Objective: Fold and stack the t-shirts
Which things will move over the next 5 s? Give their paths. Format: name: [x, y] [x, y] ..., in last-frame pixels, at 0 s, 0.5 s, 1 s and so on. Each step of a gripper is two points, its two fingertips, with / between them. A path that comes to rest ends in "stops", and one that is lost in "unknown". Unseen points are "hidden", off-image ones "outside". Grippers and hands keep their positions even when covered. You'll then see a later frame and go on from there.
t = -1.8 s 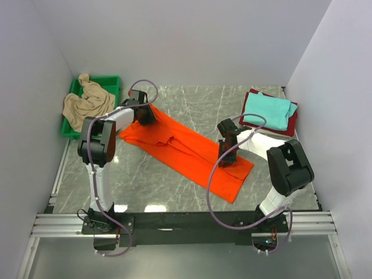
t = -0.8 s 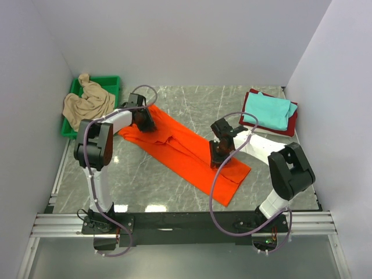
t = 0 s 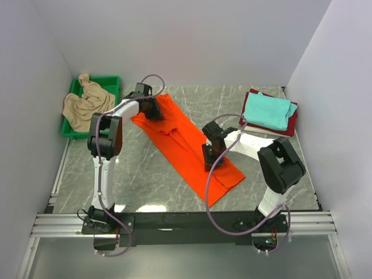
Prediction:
orange t-shirt: [187, 149] [183, 151] [181, 149] [179, 147] [178, 146] [178, 146] [178, 146] [178, 146] [178, 146] [178, 146] [177, 141]
robot's left gripper: [161, 120]/[164, 118] [167, 114]/[171, 113] [172, 111]/[178, 109] [166, 102]/[176, 98] [151, 147]/[165, 144] [151, 179]/[164, 177] [155, 196]/[166, 194] [158, 202]/[166, 200] [163, 201]/[164, 201] [162, 199]/[162, 199] [162, 186]/[162, 186]
robot's right gripper: [206, 171]/[209, 170] [189, 177]/[193, 177] [180, 176]/[184, 176] [189, 175]/[193, 175] [208, 193]/[213, 192] [208, 195]/[213, 194] [208, 196]/[211, 196] [207, 196]/[210, 196] [207, 197]/[208, 197] [206, 197]/[206, 197] [202, 184]/[202, 184]

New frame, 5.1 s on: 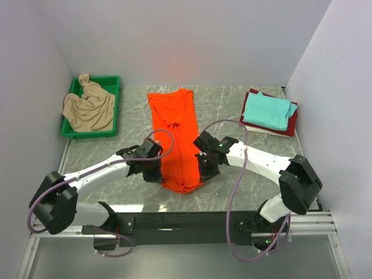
orange t-shirt: [177, 139] [176, 134] [175, 130] [175, 126] [174, 124] [174, 123] [174, 123] [174, 123] [174, 123] [176, 125] [179, 141]
robot's left gripper: [163, 181]/[163, 181] [160, 165]/[160, 165] [157, 145]/[157, 145] [156, 131]/[156, 131] [152, 128]/[155, 126] [148, 120]/[157, 115] [151, 140]/[160, 136] [148, 155]/[157, 152] [152, 157]/[158, 155] [158, 159]/[158, 159] [154, 171]/[154, 171]
robot's right gripper: [201, 181]/[201, 181] [196, 166]/[196, 166] [195, 145]/[195, 145] [193, 131]/[193, 131] [188, 122]/[189, 122] [192, 117]/[197, 118] [196, 142]/[200, 143] [197, 149]/[201, 149] [197, 151]/[200, 151] [199, 154]/[199, 154] [202, 174]/[202, 174]

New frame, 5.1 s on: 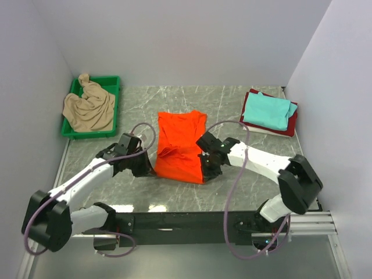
orange t-shirt: [181, 147] [181, 152] [180, 163] [184, 159] [184, 155] stops
robot's left gripper: [155, 174]/[155, 174] [150, 170]/[150, 170] [148, 172]/[148, 172] [155, 154]/[155, 154] [156, 140]/[156, 140] [157, 137]/[157, 137] [151, 140]/[158, 134] [148, 144]/[157, 138] [152, 150]/[159, 145] [156, 153]/[160, 150] [158, 153]/[160, 152]
robot's right gripper: [204, 180]/[204, 180] [207, 177]/[207, 177] [209, 180]/[209, 180] [215, 154]/[215, 154] [213, 135]/[213, 135] [209, 134]/[209, 134] [204, 130]/[210, 130] [205, 137]/[218, 139] [202, 146]/[214, 148] [200, 150]/[210, 153] [194, 153]/[201, 155]

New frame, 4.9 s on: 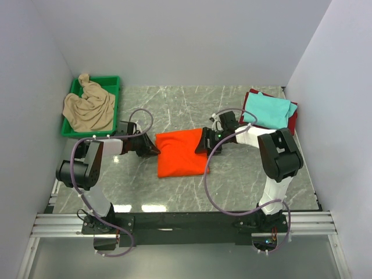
orange t-shirt: [183, 153] [184, 153] [198, 140] [224, 128] [236, 112] [245, 108] [254, 99] [257, 97] [257, 96] [258, 96] [262, 96]
robot's left gripper: [158, 153]/[160, 152] [158, 153]/[164, 149] [153, 146]/[161, 141] [150, 155]/[158, 149] [150, 156]/[158, 151] [150, 159]/[158, 154] [150, 159]/[158, 154] stops
robot's right gripper: [195, 152]/[203, 155] [199, 154]/[199, 154] [213, 135]/[213, 135] [236, 122]/[236, 122] [245, 103]/[245, 103] [251, 99]/[251, 99] [263, 90]/[263, 90] [269, 90]/[269, 90] [268, 87]/[268, 87] [265, 83]/[265, 83] [272, 84]/[272, 84]

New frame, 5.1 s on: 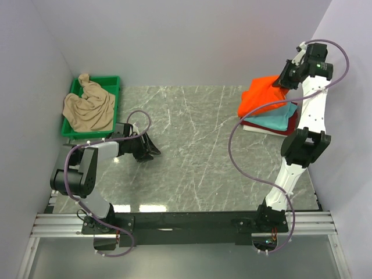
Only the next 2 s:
orange t-shirt: [263, 96] [265, 106] [267, 108] stops
robot's left gripper: [153, 158]/[160, 153] [153, 158]/[161, 153] [150, 146]/[158, 142] [140, 138]/[150, 134] [129, 137]/[141, 132]
robot's right gripper: [274, 85]/[274, 85] [280, 100]/[282, 101] [283, 109]/[299, 116] [247, 119]/[263, 123] [225, 145]/[239, 148]

